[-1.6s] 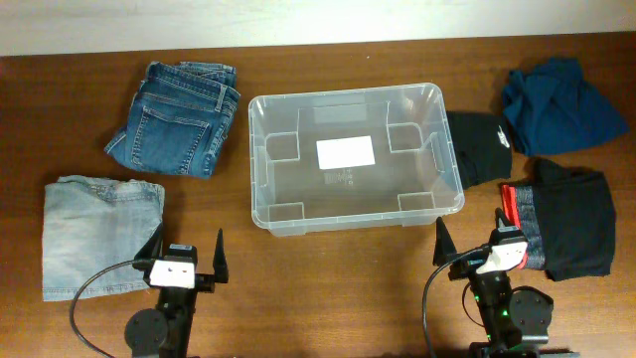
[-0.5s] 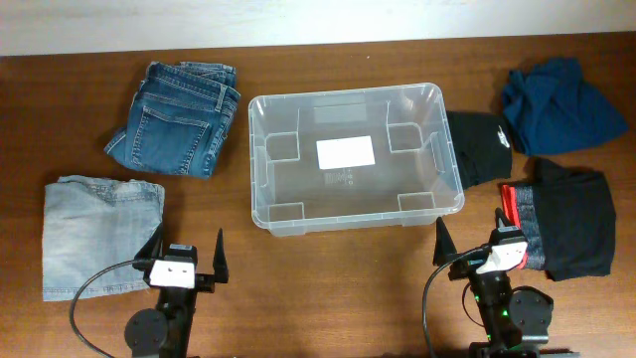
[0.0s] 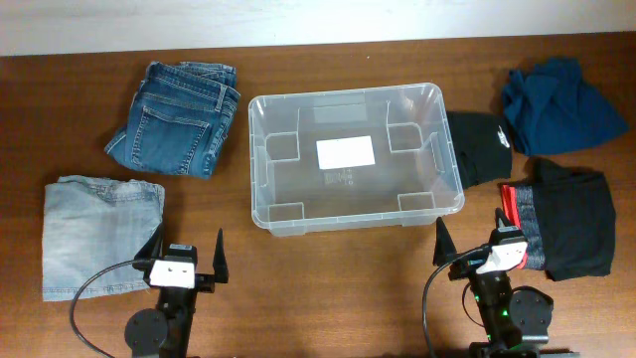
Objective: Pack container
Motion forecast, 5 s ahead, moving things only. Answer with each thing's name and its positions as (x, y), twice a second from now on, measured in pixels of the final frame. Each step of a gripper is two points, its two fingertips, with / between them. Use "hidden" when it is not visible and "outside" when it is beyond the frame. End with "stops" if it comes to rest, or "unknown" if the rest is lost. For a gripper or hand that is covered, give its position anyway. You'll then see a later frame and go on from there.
robot's left gripper: (162, 227)/(218, 231) (162, 227)/(218, 231) (162, 227)/(218, 231) (170, 219)/(228, 231) (108, 174)/(183, 180) (152, 129)/(211, 141) (162, 179)/(203, 148) (175, 190)/(204, 154) (181, 181)/(206, 148) (186, 178)/(207, 142) (188, 177)/(208, 142)

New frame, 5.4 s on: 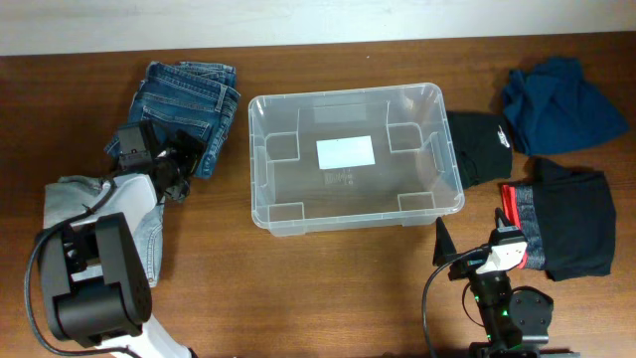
dark blue folded jeans: (178, 120) (178, 120) (179, 112) (181, 109) (184, 107) (182, 109) (186, 145) (182, 162) (182, 164) (180, 161) (179, 159)
robot's left gripper: (185, 175)/(201, 139) (184, 167)/(198, 135) (186, 156)/(195, 136) (193, 142)/(194, 139) (185, 128)/(186, 124) (165, 116)/(167, 112) (177, 165)/(180, 160) (189, 204)/(197, 194) (178, 224)/(204, 194) (175, 210)/(203, 178) (182, 206)/(209, 173)

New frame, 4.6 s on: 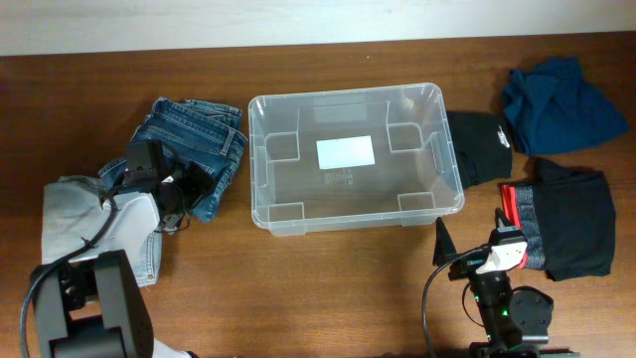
dark blue folded jeans: (180, 160) (179, 159) (180, 155) (183, 142) (158, 102) (194, 48) (326, 59) (371, 111) (383, 143) (346, 146) (336, 143)
clear plastic bin: (354, 158) (354, 158) (354, 158) (354, 158) (354, 158) (354, 158) (356, 158) (361, 157) (357, 153) (338, 144) (333, 146)
robot's left gripper: (179, 209)/(206, 177) (181, 205)/(208, 172) (181, 194)/(202, 166) (192, 175)/(195, 170) (161, 107)/(166, 102) (207, 32)/(214, 31) (362, 58)/(366, 60) (403, 128)/(407, 130) (353, 160)/(359, 161) (318, 163)/(325, 165) (311, 159)/(318, 161)

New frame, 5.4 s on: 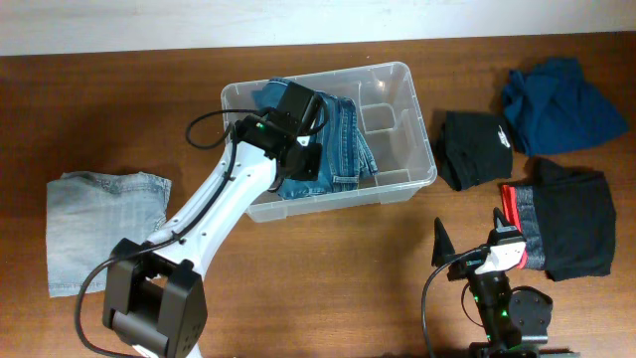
dark blue folded jeans: (313, 140) (309, 140) (303, 148) stops
robot's left gripper: (296, 159)/(303, 160) (291, 160)/(299, 161) (265, 155)/(306, 160) (268, 130)/(312, 135) (292, 134)/(292, 134) (272, 154)/(272, 154) (269, 172)/(269, 172) (271, 161)/(271, 161) (261, 120)/(261, 120) (266, 134)/(266, 134) (267, 142)/(267, 142)

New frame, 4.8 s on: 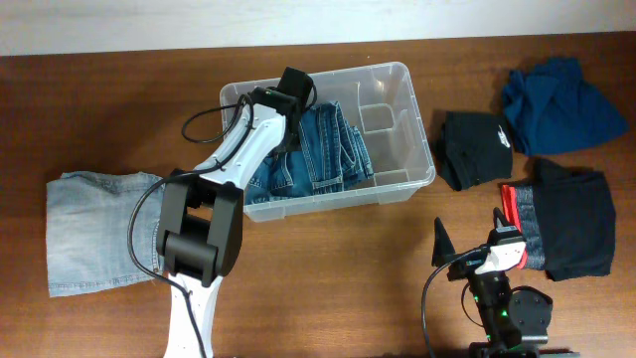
robot's left gripper: (266, 143)/(266, 143) (260, 110)/(270, 107) (146, 113)/(203, 87) (139, 139)/(196, 113) stops
robot's right gripper: (439, 219)/(488, 210) (438, 219)/(489, 210) (438, 219)/(489, 210) (438, 219)/(489, 210) (438, 219)/(489, 210) (430, 222)/(480, 208) (437, 215)/(487, 199) (438, 191)/(488, 181) (480, 193)/(534, 204) (545, 206)/(590, 238) (602, 224)/(633, 271)

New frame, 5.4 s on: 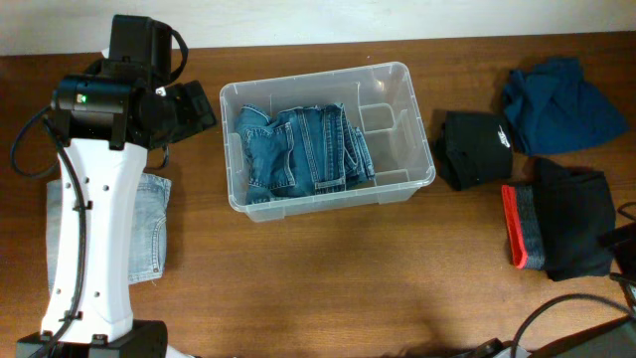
black shorts with red waistband: (560, 221) (560, 221) (560, 221) (560, 221) (553, 214) (549, 210) (549, 210) (543, 179) (532, 137) (440, 116) (349, 94)
robot's right gripper: (601, 240)/(624, 288) (583, 238)/(600, 283) (577, 240)/(593, 282) (581, 226)/(597, 266) (562, 216)/(572, 247) (555, 234)/(557, 243) (566, 233)/(567, 233) (584, 196)/(584, 196) (544, 110)/(544, 110) (426, 47)/(426, 47) (354, 54)/(354, 54)

